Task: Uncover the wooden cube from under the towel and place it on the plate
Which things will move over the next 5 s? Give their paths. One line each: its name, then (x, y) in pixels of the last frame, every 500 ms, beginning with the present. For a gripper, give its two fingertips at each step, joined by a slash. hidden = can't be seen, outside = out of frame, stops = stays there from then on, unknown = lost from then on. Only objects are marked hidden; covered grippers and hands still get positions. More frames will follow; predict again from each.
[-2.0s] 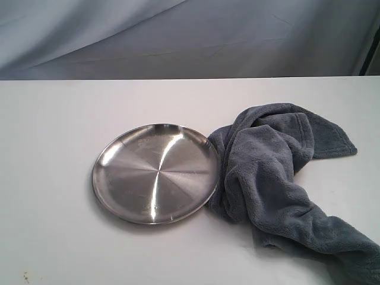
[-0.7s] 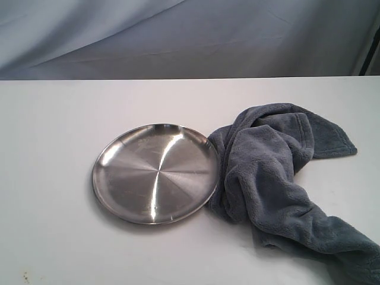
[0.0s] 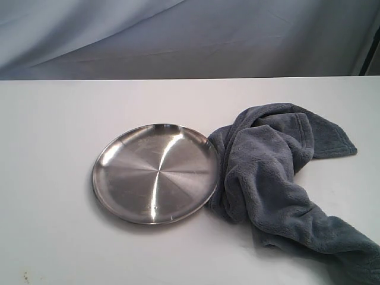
grey towel: (282, 184) (282, 184) (282, 184) (282, 184) (282, 184) (283, 185) (283, 186) (281, 185) (266, 185) (256, 151) (277, 131)
round steel plate: (156, 173) (156, 173) (156, 173) (156, 173) (156, 173) (156, 173) (156, 173) (156, 173) (156, 173) (147, 171) (146, 170)
robot's right gripper: outside outside outside (310, 157)/(310, 157) (284, 212)/(308, 195) (281, 234)/(304, 218) (298, 236)/(303, 232) (283, 211)/(289, 208) (236, 200)/(242, 198) (213, 120)/(219, 119) (258, 87)/(264, 87)

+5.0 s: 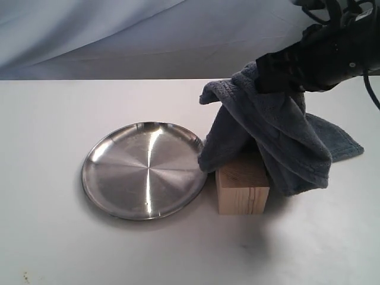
grey towel: (277, 131) (282, 113) (303, 122) (324, 137) (324, 144) (322, 143) stops
robot's right gripper: (258, 87)/(264, 87) (273, 59)/(280, 59) (310, 69)/(317, 69) (361, 93)/(368, 94) (358, 129)/(367, 131) (340, 124)/outside (340, 80)/outside (243, 113)/(287, 89) (214, 173)/(229, 119) (228, 199)/(230, 147) (232, 205)/(232, 155)

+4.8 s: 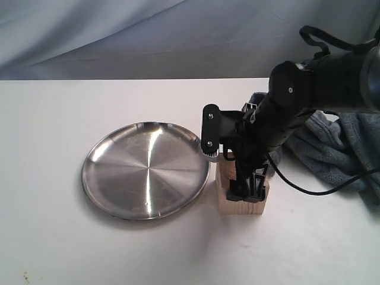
wooden cube: (242, 183) (242, 183) (242, 183) (242, 183) (233, 155) (210, 153) (188, 152) (166, 150) (162, 150) (158, 157) (156, 159)
robot's right gripper: (231, 196)/(231, 145) (232, 211)/(232, 162) (233, 211)/(232, 167) (232, 210)/(233, 167) (222, 176)/(234, 141) (177, 127)/(200, 97) (147, 126)/(173, 99) (148, 164)/(172, 139) (143, 162)/(169, 139) (140, 166)/(167, 144) (131, 143)/(166, 114)

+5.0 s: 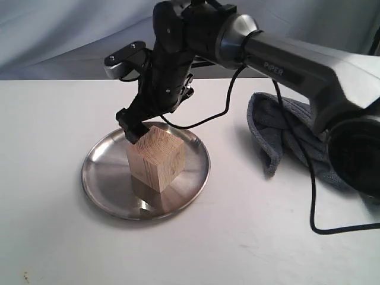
robot's right gripper: (131, 143)/(166, 114) (149, 120)/(179, 89) (203, 93)/(203, 92) (250, 85)/(250, 85) (321, 83)/(321, 83) outside outside outside stops

